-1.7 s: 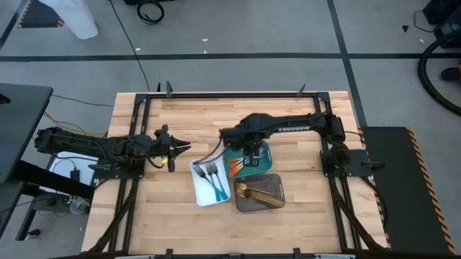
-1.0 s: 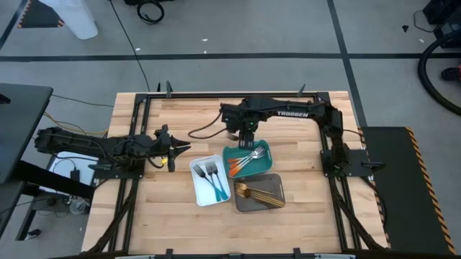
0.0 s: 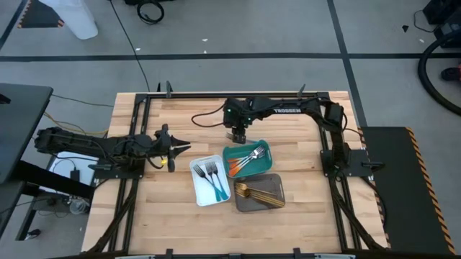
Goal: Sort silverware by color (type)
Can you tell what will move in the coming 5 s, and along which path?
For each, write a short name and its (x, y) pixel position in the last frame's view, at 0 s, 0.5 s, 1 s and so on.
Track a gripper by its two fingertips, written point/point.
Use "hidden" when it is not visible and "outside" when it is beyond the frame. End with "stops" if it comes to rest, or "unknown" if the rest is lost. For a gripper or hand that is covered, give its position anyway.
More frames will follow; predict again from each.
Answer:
teal-handled fork: (246, 137) (246, 137) (246, 137) (246, 137) (246, 136) (244, 131) (234, 128) (221, 131) (215, 138) (212, 144) (209, 151)
robot's left gripper: (190, 143)/(191, 146) (188, 134)/(189, 137) (187, 129)/(188, 132) (187, 129)/(188, 132) (187, 129)/(188, 132) (187, 129)/(188, 132) (187, 129)/(188, 132) (186, 132)/(187, 134) stops
robot's right gripper: (232, 133)/(233, 127) (230, 134)/(230, 128) (237, 140)/(237, 134) (240, 142)/(241, 137) (242, 136)/(242, 136) (239, 132)/(239, 131) (228, 127)/(228, 127) (217, 129)/(217, 129) (208, 140)/(208, 139) (202, 147)/(202, 147) (200, 152)/(200, 151)

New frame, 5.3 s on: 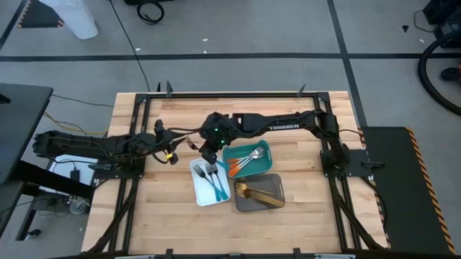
teal-handled fork: (207, 155) (204, 160) (205, 168) (208, 174) (211, 175) (212, 176) (212, 179) (212, 184) (211, 182) (209, 180) (208, 178)
robot's right gripper: (200, 151)/(200, 151) (196, 157)/(196, 156) (197, 164)/(197, 164) (200, 168)/(200, 168) (204, 169)/(204, 169) (206, 172)/(206, 171) (206, 175)/(206, 175) (205, 184)/(206, 184) (209, 180)/(209, 180) (211, 178)/(211, 178) (199, 176)/(199, 176)

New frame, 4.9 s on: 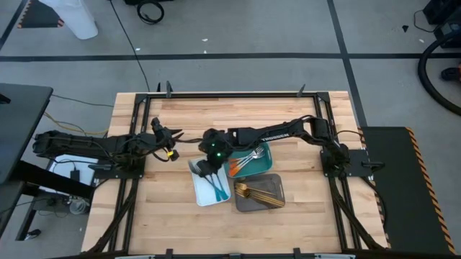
teal tray: (248, 159) (245, 156) (243, 154) (238, 152) stops
robot's left gripper: (182, 130)/(184, 133) (182, 130)/(184, 133) (182, 130)/(184, 133) (182, 130)/(184, 133) (182, 130)/(184, 133) (182, 130)/(184, 133) (182, 130)/(184, 133) (185, 136)/(186, 138) (181, 135)/(182, 138) (181, 137)/(182, 140) (178, 140)/(179, 143)
robot's right gripper: (201, 177)/(202, 177) (204, 177)/(204, 177) (206, 180)/(206, 180) (205, 180)/(205, 180) (206, 182)/(208, 179) (208, 167)/(210, 163) (228, 138)/(230, 133) (238, 128)/(240, 123) (241, 128)/(243, 123) (252, 131)/(254, 126) (270, 130)/(271, 126)

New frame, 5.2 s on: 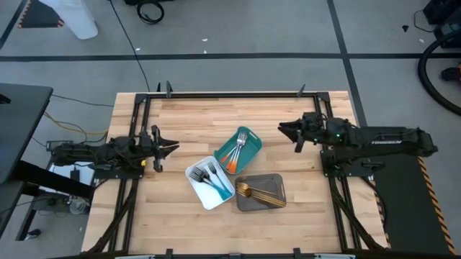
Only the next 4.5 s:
robot's right gripper: (277, 127)/(278, 124) (287, 123)/(288, 122) (288, 126)/(288, 126) stops

